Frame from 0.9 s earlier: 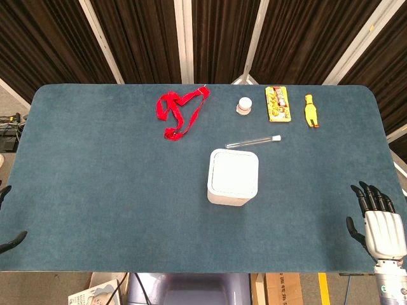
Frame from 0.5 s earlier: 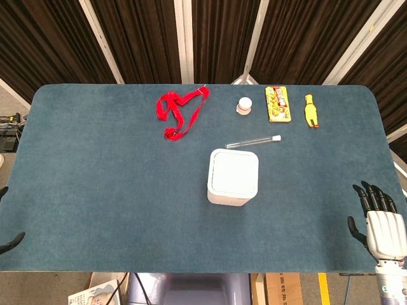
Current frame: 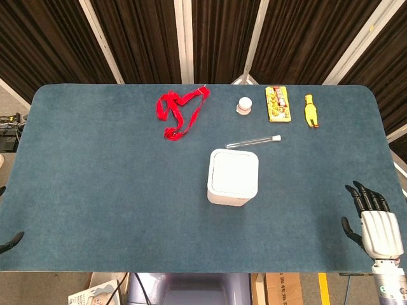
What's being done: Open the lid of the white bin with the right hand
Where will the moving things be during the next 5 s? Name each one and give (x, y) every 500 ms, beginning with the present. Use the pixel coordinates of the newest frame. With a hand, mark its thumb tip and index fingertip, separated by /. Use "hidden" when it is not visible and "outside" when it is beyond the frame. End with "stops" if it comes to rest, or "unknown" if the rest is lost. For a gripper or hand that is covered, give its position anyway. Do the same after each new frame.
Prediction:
left robot hand: (24, 233)/(5, 187) (24, 233)/(6, 187) (21, 232)/(2, 187) (19, 231)/(0, 186) (18, 231)/(0, 185) (17, 230)/(0, 185) (17, 231)/(0, 186) (16, 231)/(0, 186) (17, 232)/(1, 186) (25, 237)/(9, 190) (29, 240)/(13, 193)
right robot hand: (343, 217)/(346, 186) (319, 203)/(316, 172) (296, 192)/(281, 167) (275, 192)/(259, 169) (263, 196)/(247, 176) (259, 201)/(242, 183) (259, 203)/(244, 187) (264, 200)/(250, 181) (290, 190)/(279, 161) (316, 208)/(312, 175) (332, 219)/(332, 182)

